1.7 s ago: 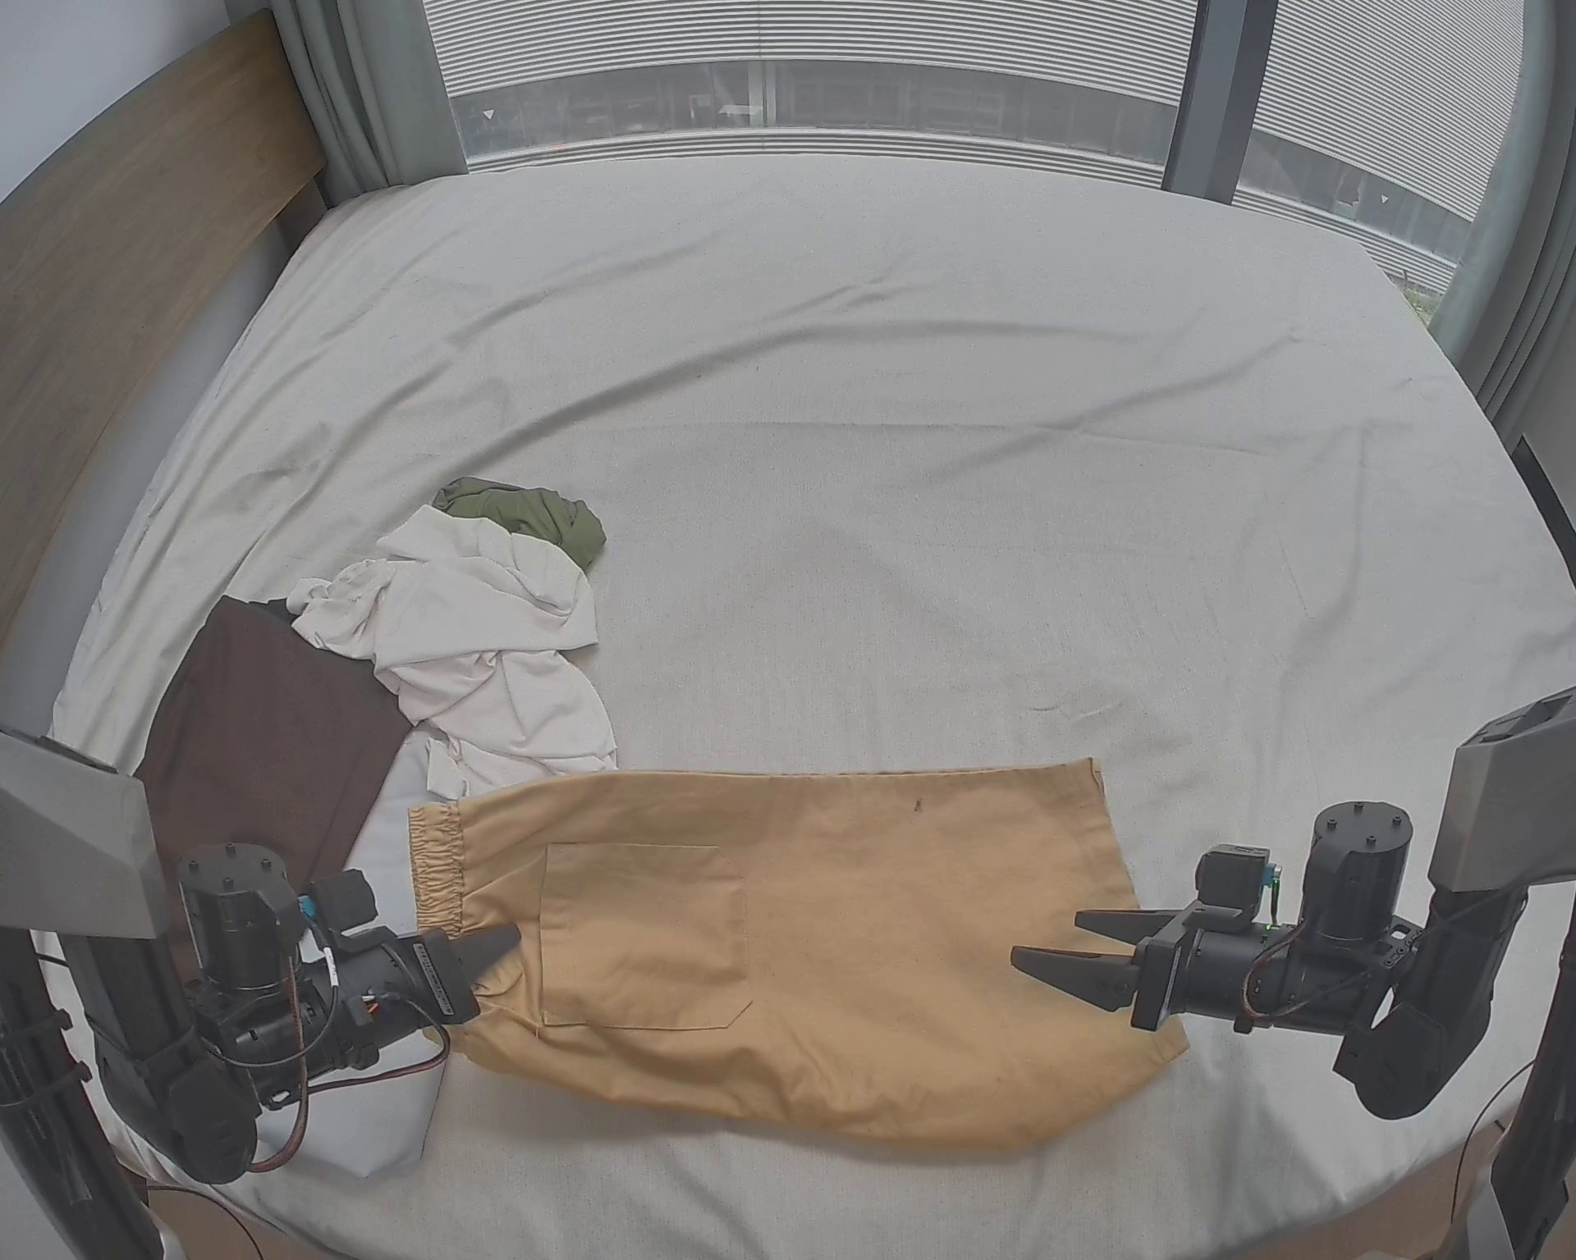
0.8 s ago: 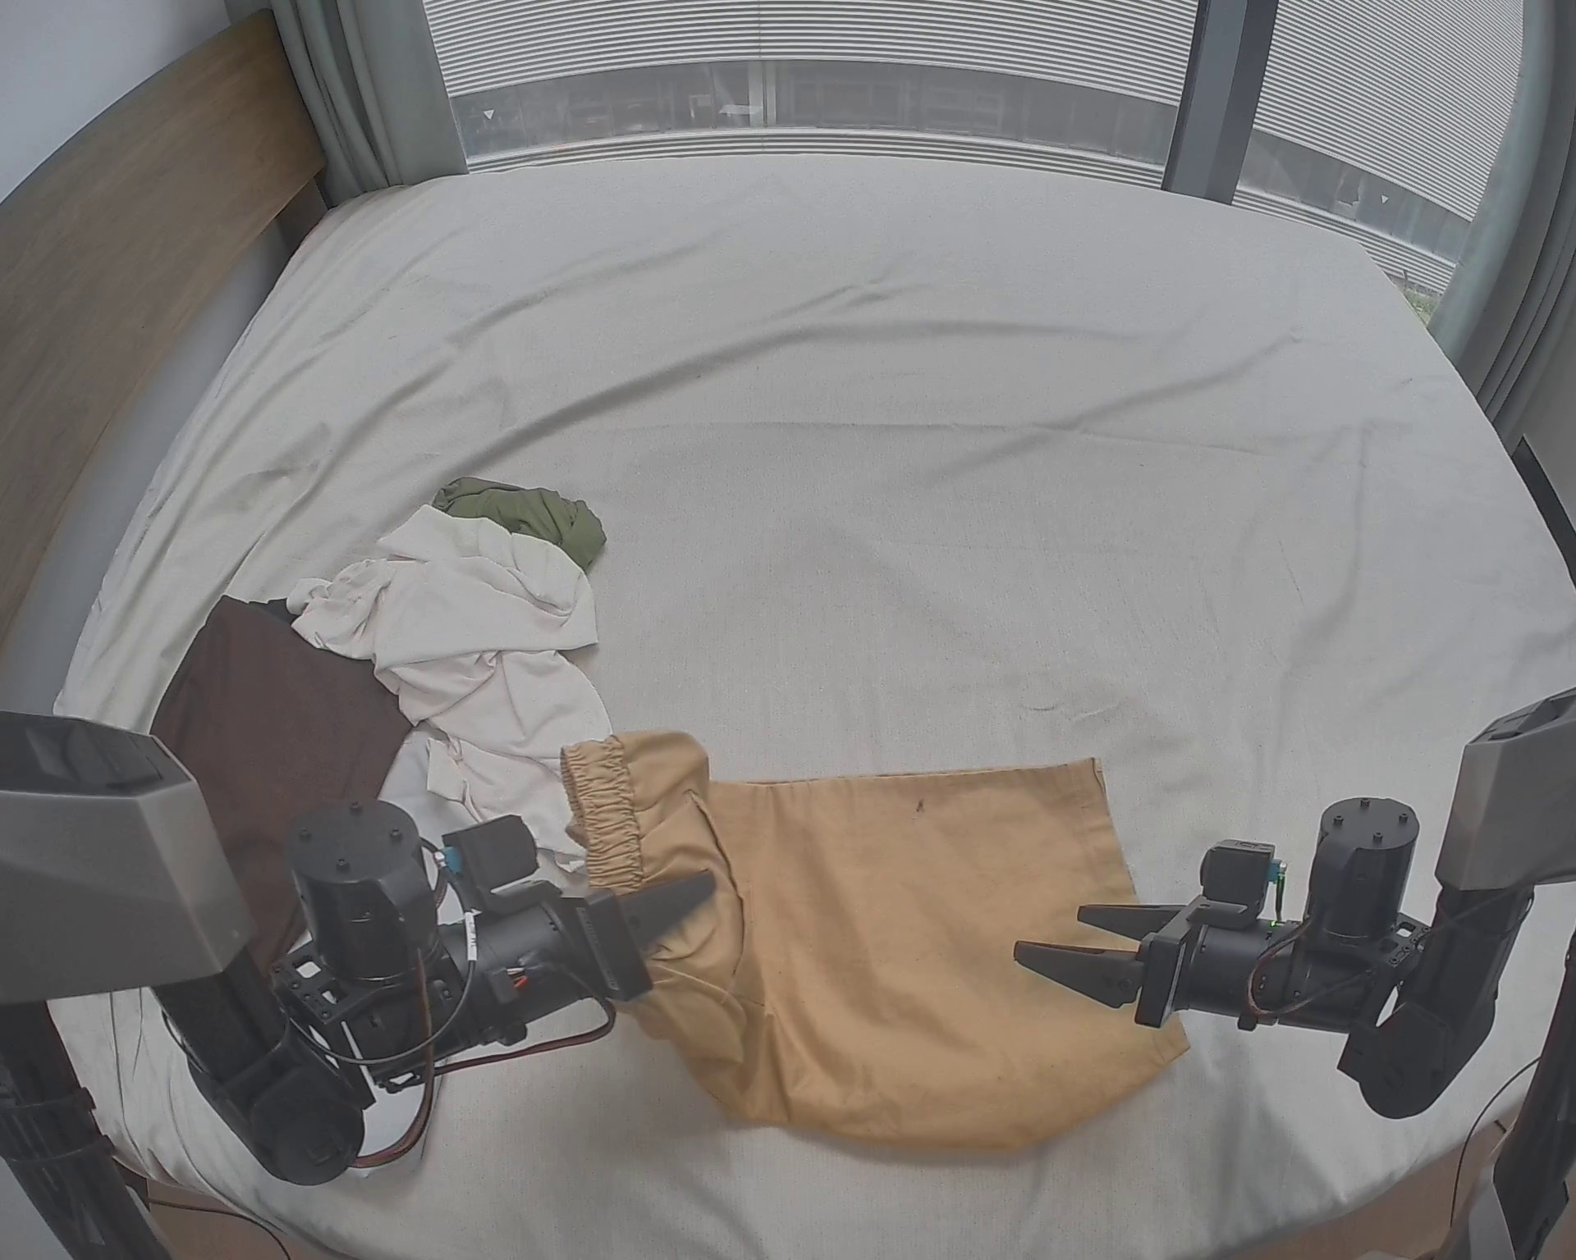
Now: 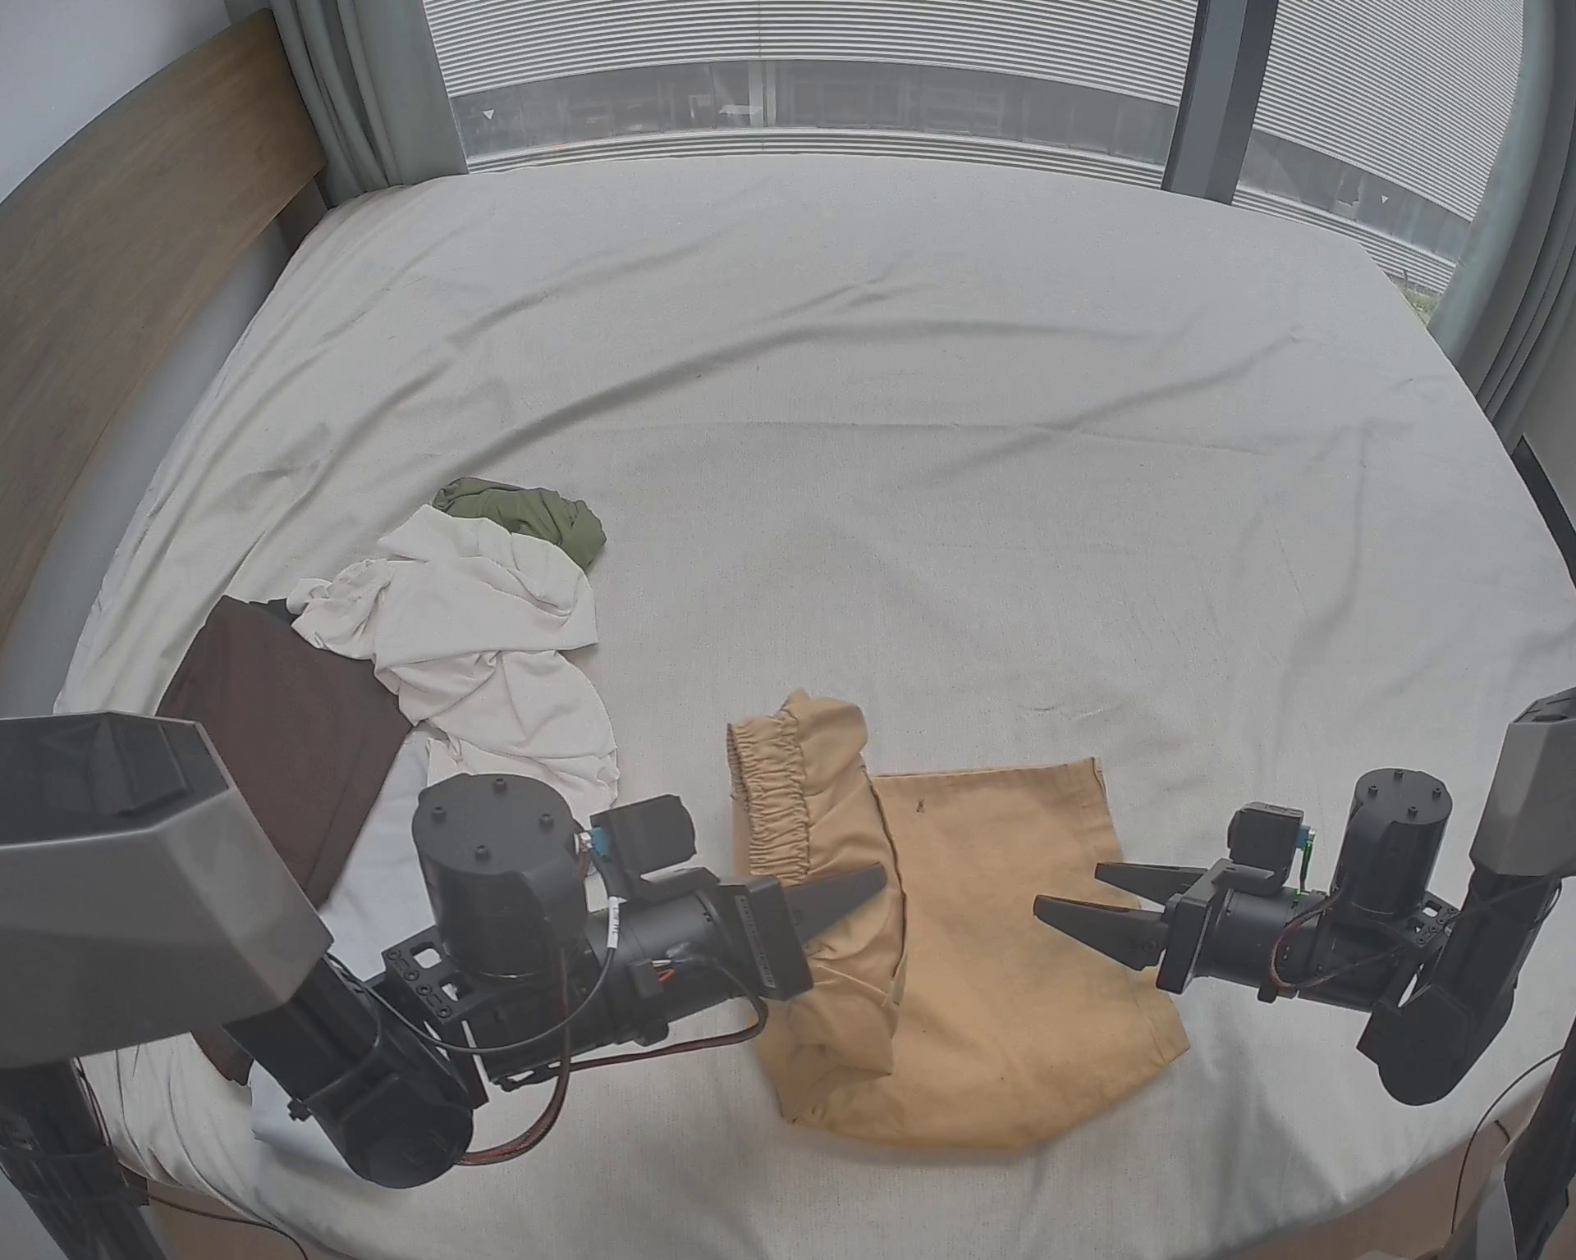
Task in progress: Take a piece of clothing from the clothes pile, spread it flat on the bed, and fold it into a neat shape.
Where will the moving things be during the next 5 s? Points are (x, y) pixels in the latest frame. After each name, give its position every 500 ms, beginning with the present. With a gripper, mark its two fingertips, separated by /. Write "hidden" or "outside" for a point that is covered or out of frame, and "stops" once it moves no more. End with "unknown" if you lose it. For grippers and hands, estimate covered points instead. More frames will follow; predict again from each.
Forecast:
tan shorts: (936, 940) (949, 943) (962, 946) (971, 950) stops
robot's left gripper: (876, 878)/(889, 877) (943, 890)/(956, 889) (984, 905)/(997, 905) (1005, 903)/(1019, 903) (974, 911)/(1086, 908) (874, 902)/(990, 893) (652, 902)/(761, 907) (490, 894)/(581, 930) (494, 904)/(584, 941) (499, 916)/(589, 952) (505, 921)/(595, 958)
robot's right gripper: (1043, 891)/(1104, 858) (1052, 875)/(1111, 843) (1050, 875)/(1110, 842) (1053, 871)/(1113, 838) (1055, 867)/(1114, 834) (1056, 880)/(1117, 847) (1067, 901)/(1129, 870) (1090, 912)/(1154, 879) (1104, 939)/(1170, 909) (1082, 969)/(1149, 942) (1037, 986)/(1103, 955)

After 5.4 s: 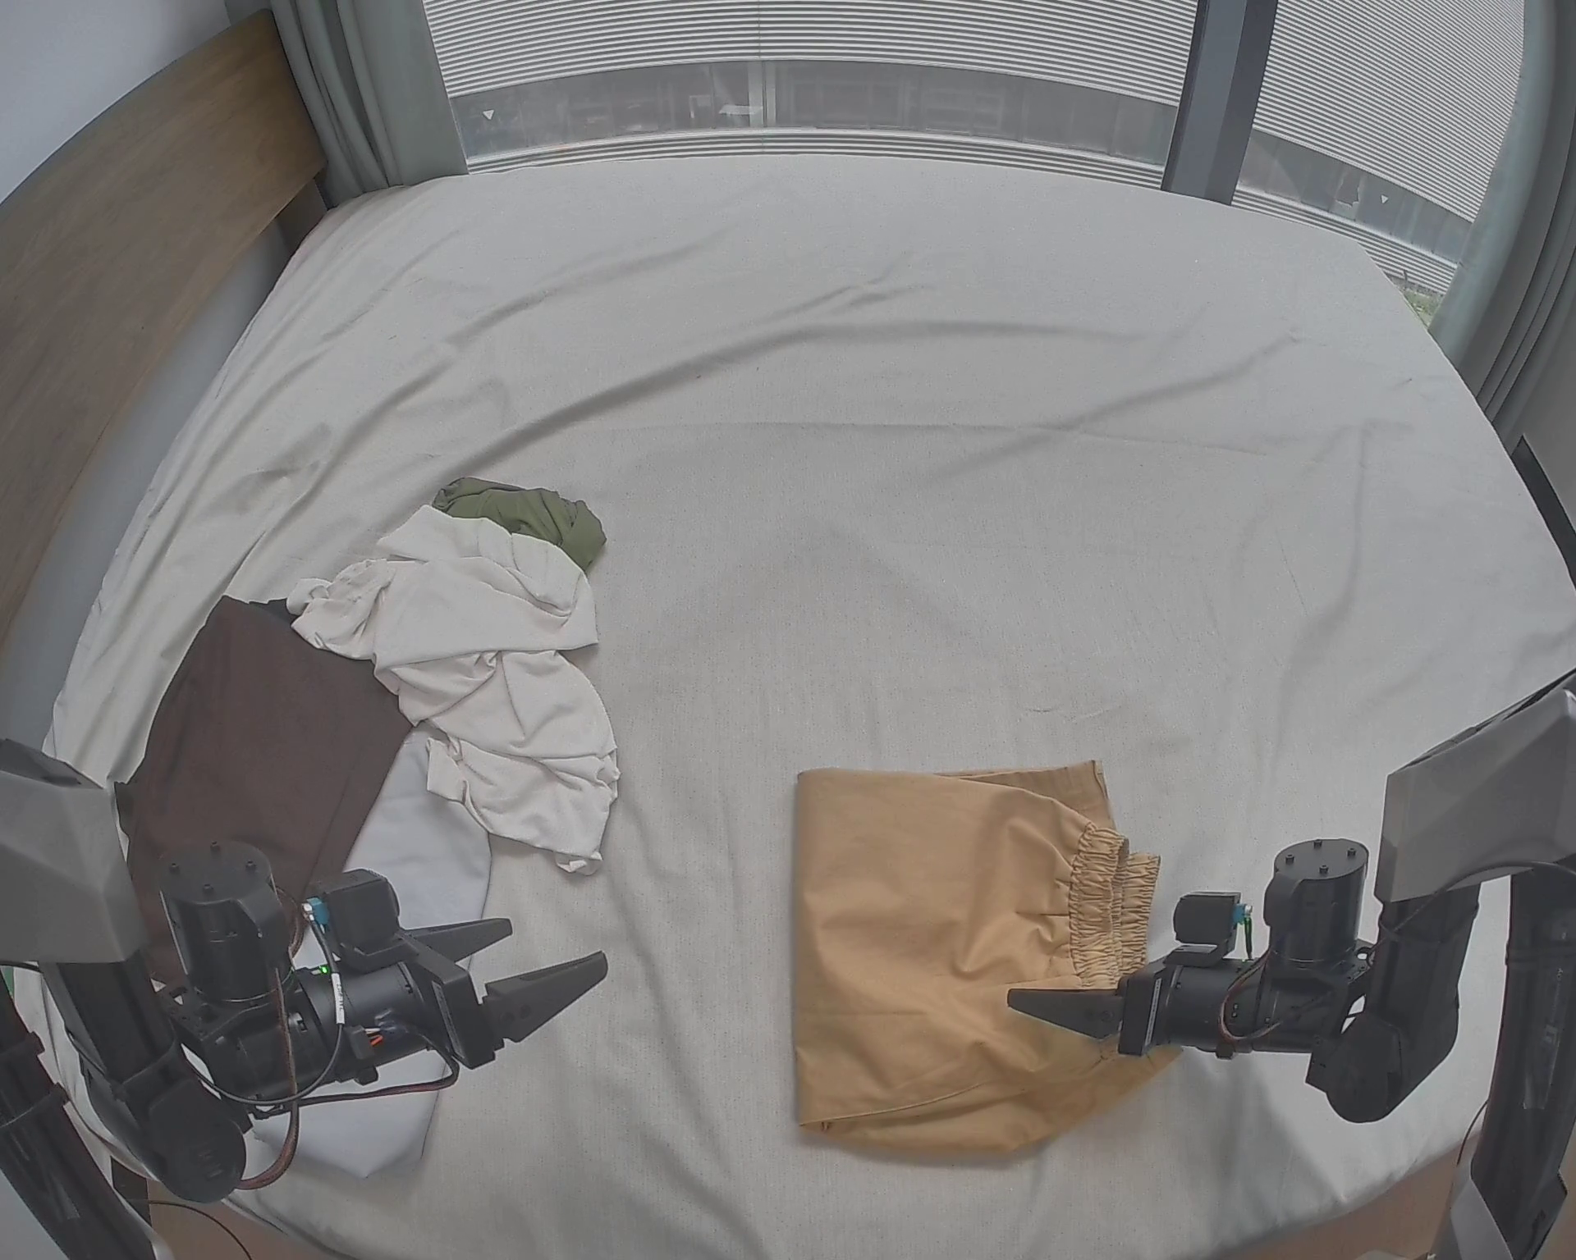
tan shorts: (970, 960) (964, 960) (955, 954) (946, 945) (928, 844) (909, 733) (893, 588) (876, 502) (867, 498) (874, 544) (880, 581)
robot's right gripper: (1010, 993)/(1070, 970) (1023, 989)/(1047, 979) (1017, 993)/(1028, 987) (1006, 931)/(1015, 927) (981, 807)/(989, 805) (953, 647)/(961, 650) (948, 459)/(956, 469) (924, 390)/(933, 402) (896, 379)/(904, 390) (925, 489)/(934, 498) (948, 537)/(958, 544)

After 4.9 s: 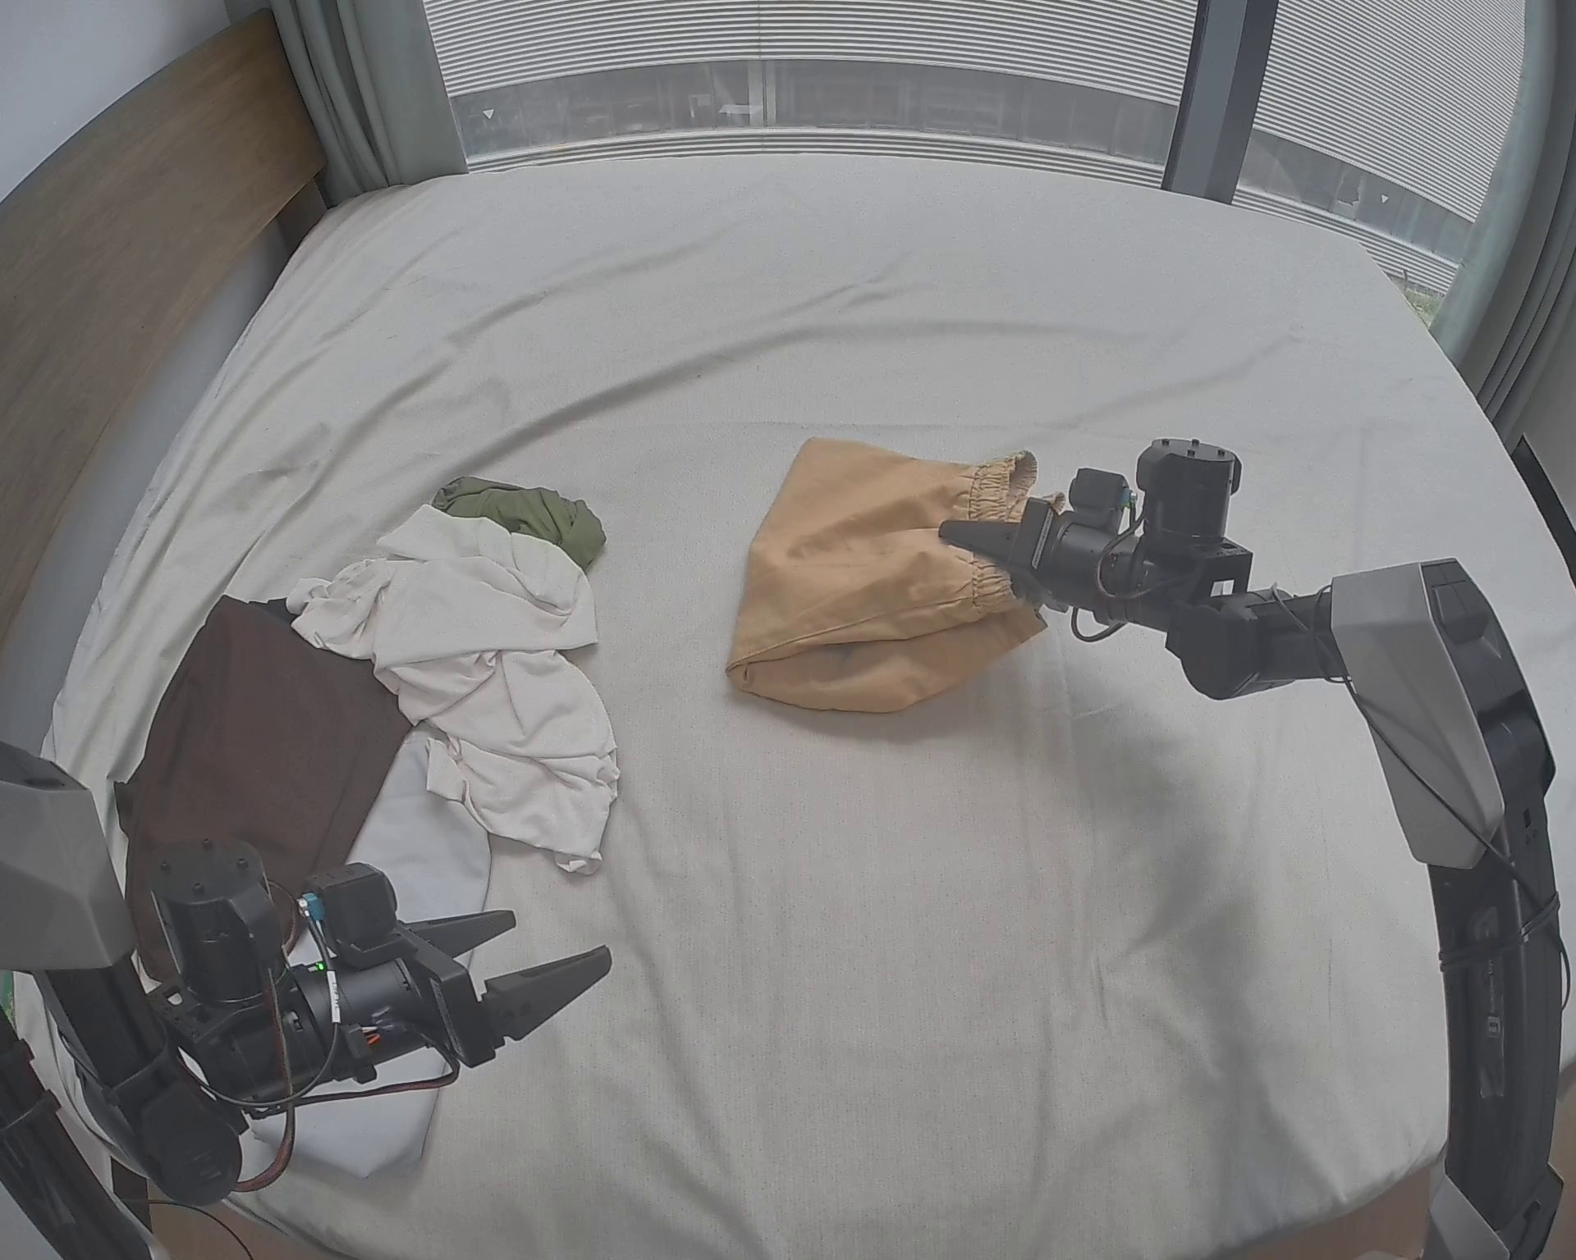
robot's left gripper: (513, 916)/(604, 956) (513, 915)/(604, 955) (516, 908)/(603, 938) (493, 852)/(575, 890) (463, 848)/(560, 900) (362, 838)/(474, 873) (210, 926)/(315, 973) (136, 1045)/(240, 1107) (42, 1043)/(147, 1086) (24, 1028)/(128, 1073) (24, 1028)/(127, 1073)
robot's right gripper: (948, 529)/(958, 537) (942, 538)/(969, 557) (983, 564)/(1041, 597) (1090, 578)/(1147, 591) (1161, 665)/(1220, 646) (1229, 803)/(1281, 754) (1360, 911)/(1401, 839) (1420, 1109)/(1470, 1008) (1494, 1041)/(1573, 985) (1485, 1053)/(1567, 993) (1485, 1053)/(1567, 993)

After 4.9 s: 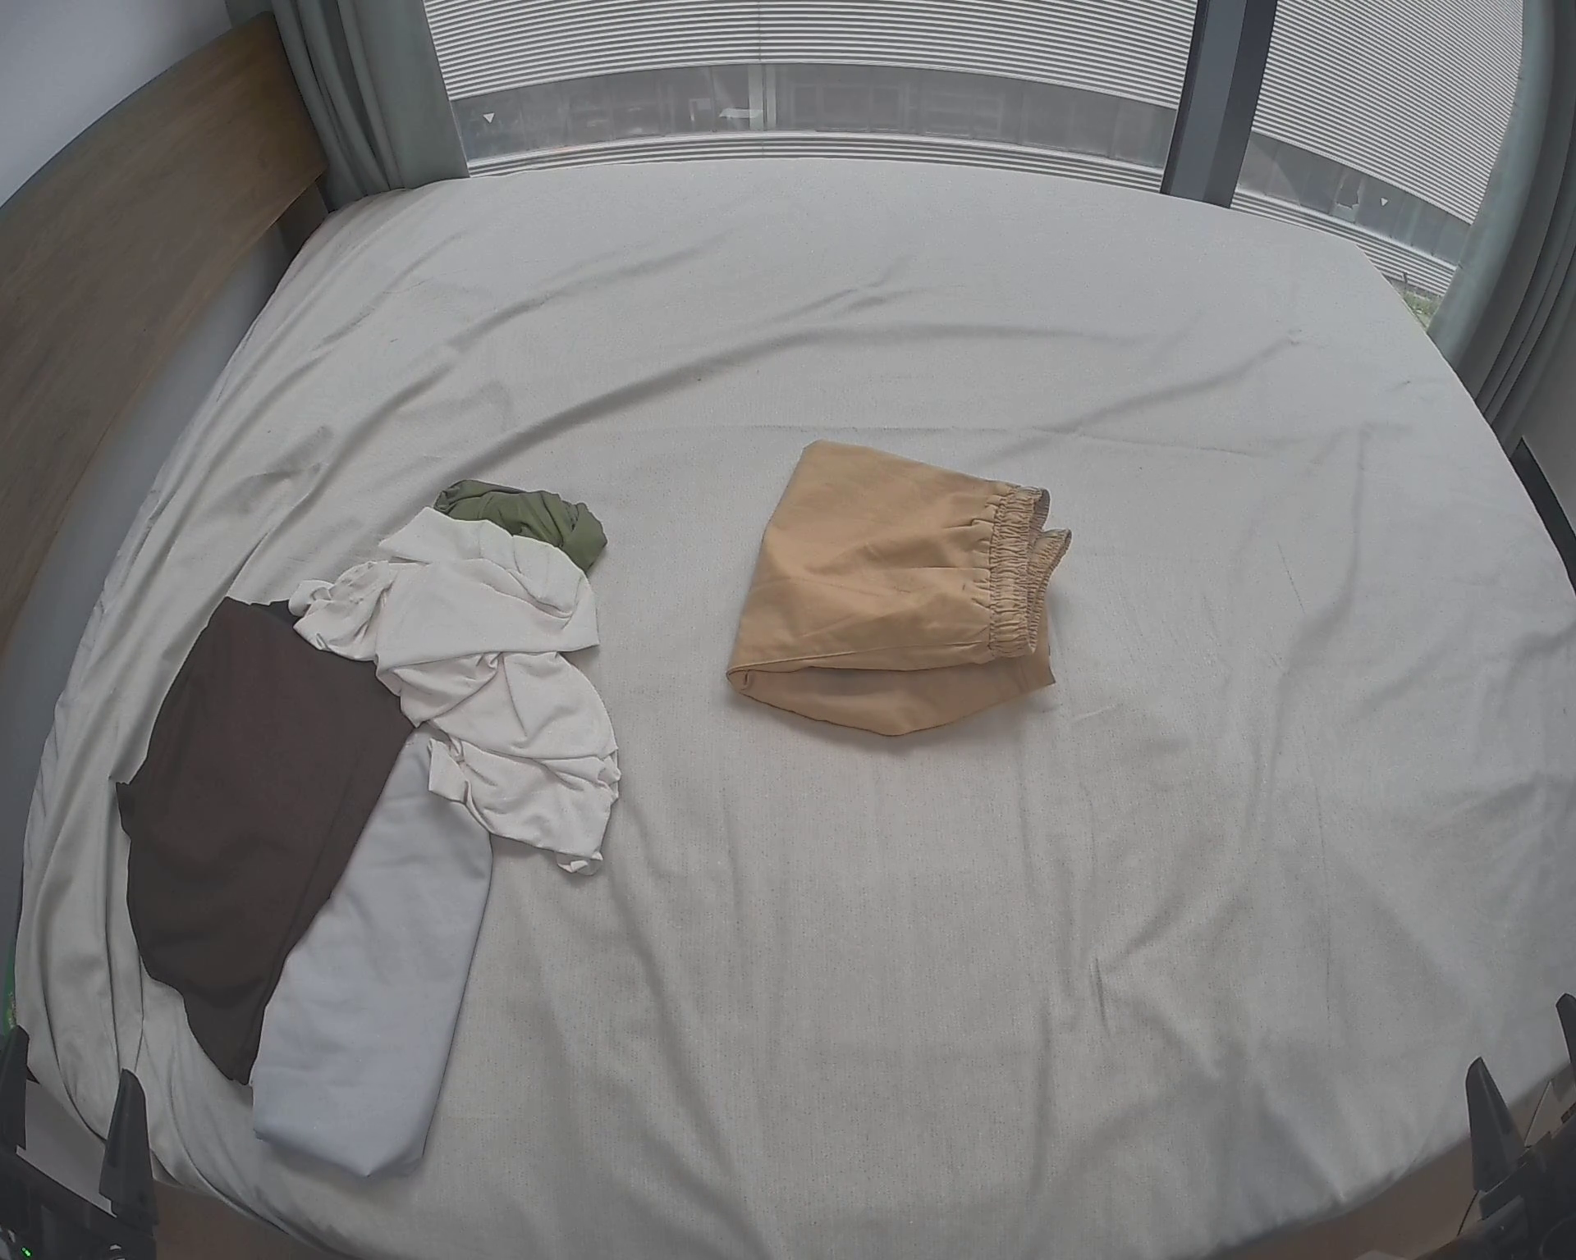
robot's left gripper: (24, 1028)/(128, 1073) (24, 1028)/(127, 1073) (24, 1028)/(127, 1073) (24, 1028)/(127, 1073) (24, 1027)/(126, 1072) (24, 1028)/(126, 1072) (27, 1031)/(126, 1072) (34, 1038)/(121, 1067) (34, 1047)/(102, 1054) (28, 1034)/(127, 1073) (72, 1055)/(183, 1119)

